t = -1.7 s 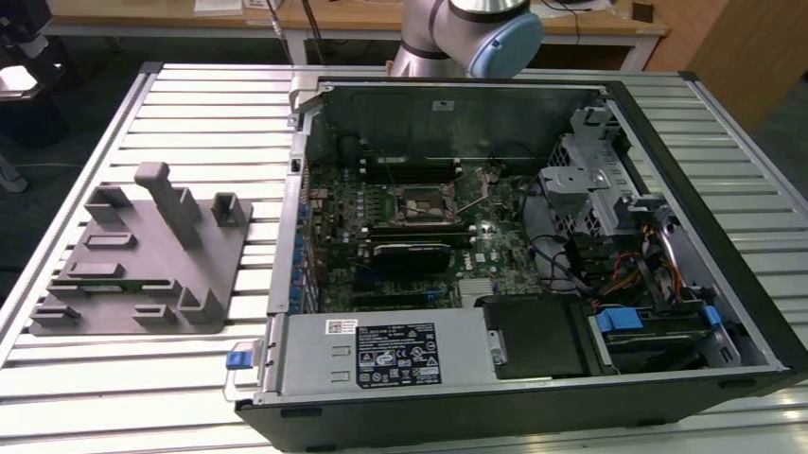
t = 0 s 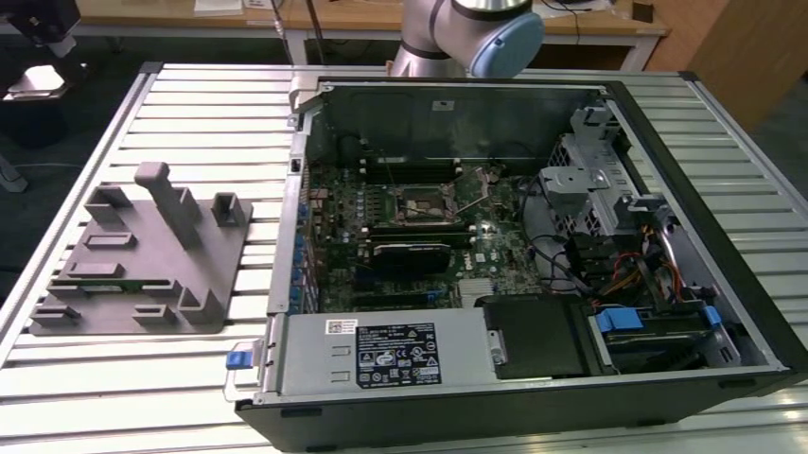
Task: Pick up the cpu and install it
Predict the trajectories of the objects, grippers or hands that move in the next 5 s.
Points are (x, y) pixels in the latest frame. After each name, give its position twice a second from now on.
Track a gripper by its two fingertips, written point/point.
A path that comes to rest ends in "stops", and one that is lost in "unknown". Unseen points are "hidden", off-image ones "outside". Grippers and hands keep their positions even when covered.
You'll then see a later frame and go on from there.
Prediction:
silver square CPU: (37, 82) (46, 82) (56, 82) (65, 82) (75, 82) (86, 82) (97, 82) (111, 82) (124, 82) (139, 82) (153, 82)
gripper: (77, 80)/(27, 84) (85, 80)/(35, 84) (94, 80)/(45, 84) (102, 80)/(53, 84) (112, 80)/(62, 84) (122, 80)/(73, 84) (132, 80)/(83, 84) (146, 80)/(96, 84) (159, 80)/(110, 84) (174, 80)/(125, 84) (186, 80)/(137, 84)

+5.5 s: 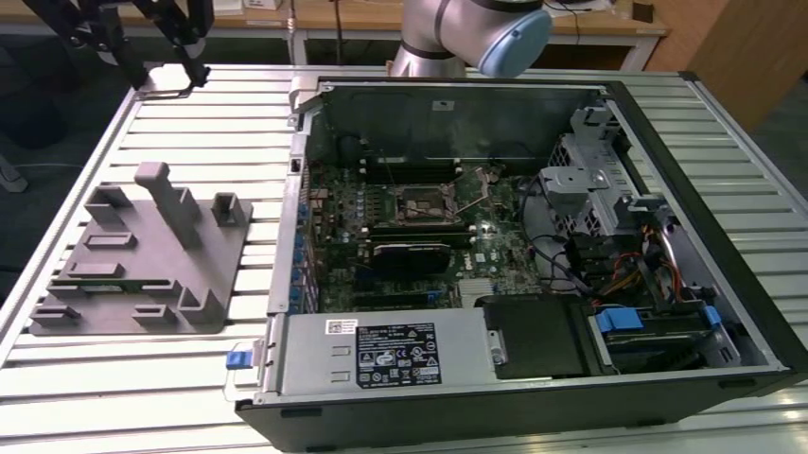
silver square CPU: (165, 82) (179, 82) (193, 82) (208, 82) (223, 82) (239, 83) (254, 84) (269, 87) (285, 93) (304, 100) (321, 107)
gripper: (199, 81)/(150, 84) (212, 81)/(163, 84) (225, 81)/(177, 85) (241, 81)/(192, 85) (256, 81)/(207, 85) (272, 81)/(223, 85) (284, 82)/(236, 85) (298, 85)/(250, 89) (314, 93)/(267, 97) (333, 101)/(287, 104) (348, 108)/(303, 111)

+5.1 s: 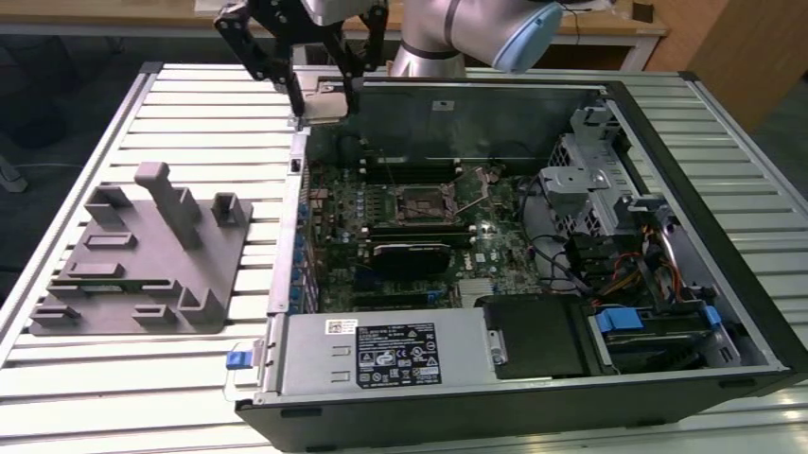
silver square CPU: (324, 108) (338, 115) (351, 121) (365, 127) (371, 132) (378, 137) (385, 141) (391, 146) (398, 150) (405, 153) (411, 157)
gripper: (351, 109)/(306, 112) (366, 117)/(322, 120) (377, 123)/(334, 126) (387, 128)/(345, 131) (394, 133)/(353, 136) (399, 138)/(358, 141) (404, 142)/(364, 145) (410, 146)/(372, 148) (418, 150)/(380, 152) (424, 154)/(387, 155) (429, 158)/(392, 159)

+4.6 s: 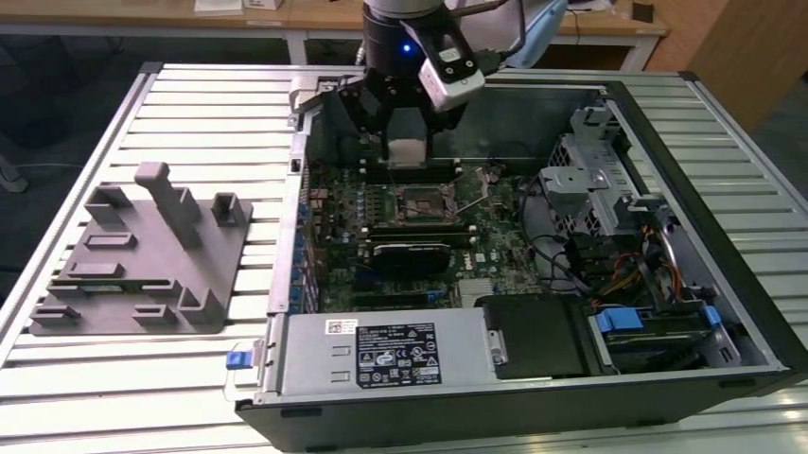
silver square CPU: (407, 154) (412, 157) (416, 160) (419, 161) (423, 165) stops
gripper: (425, 154)/(388, 156) (430, 158)/(394, 159) (433, 160)/(397, 161) (436, 162)/(401, 163) (440, 165)/(405, 167) (442, 168)/(408, 170) stops

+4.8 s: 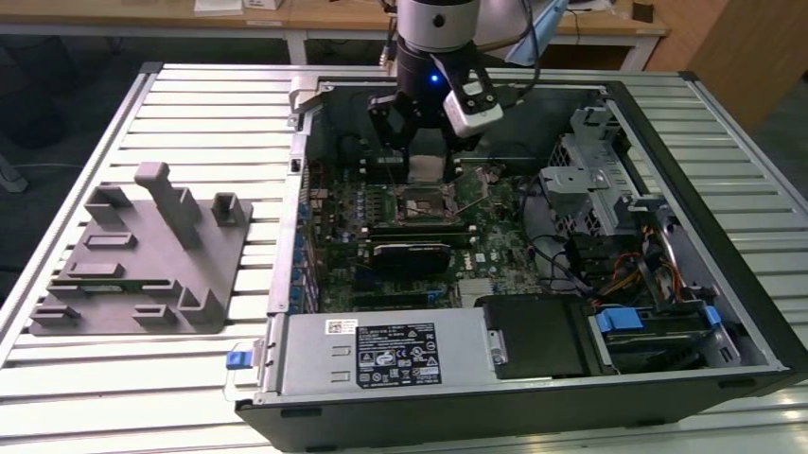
gripper: (443, 171)/(408, 169) (442, 173)/(408, 168) (442, 174)/(408, 168) (442, 176)/(409, 167) (441, 177)/(409, 167) (440, 179)/(409, 166) (439, 180)/(410, 166) (437, 182)/(410, 166) stops

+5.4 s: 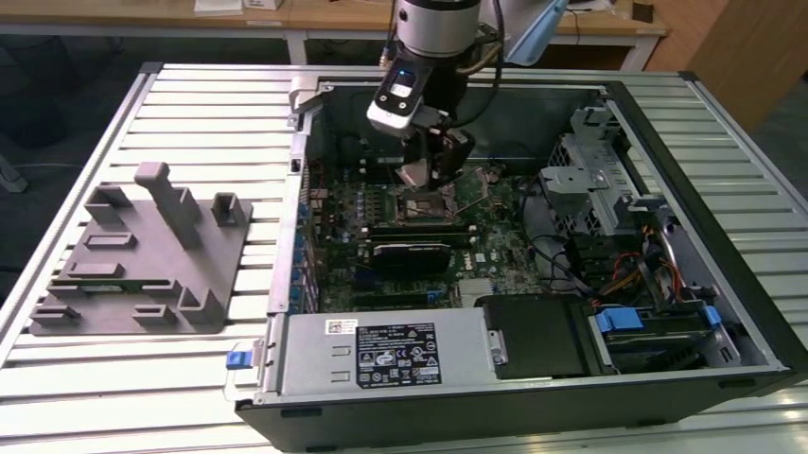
gripper: (431, 187)/(413, 166) (429, 188)/(414, 166) (427, 189)/(415, 166) (425, 190)/(416, 167) (423, 191)/(417, 167) (425, 191)/(419, 168) (430, 192)/(423, 169) (430, 195)/(424, 172) (429, 198)/(424, 174) stops

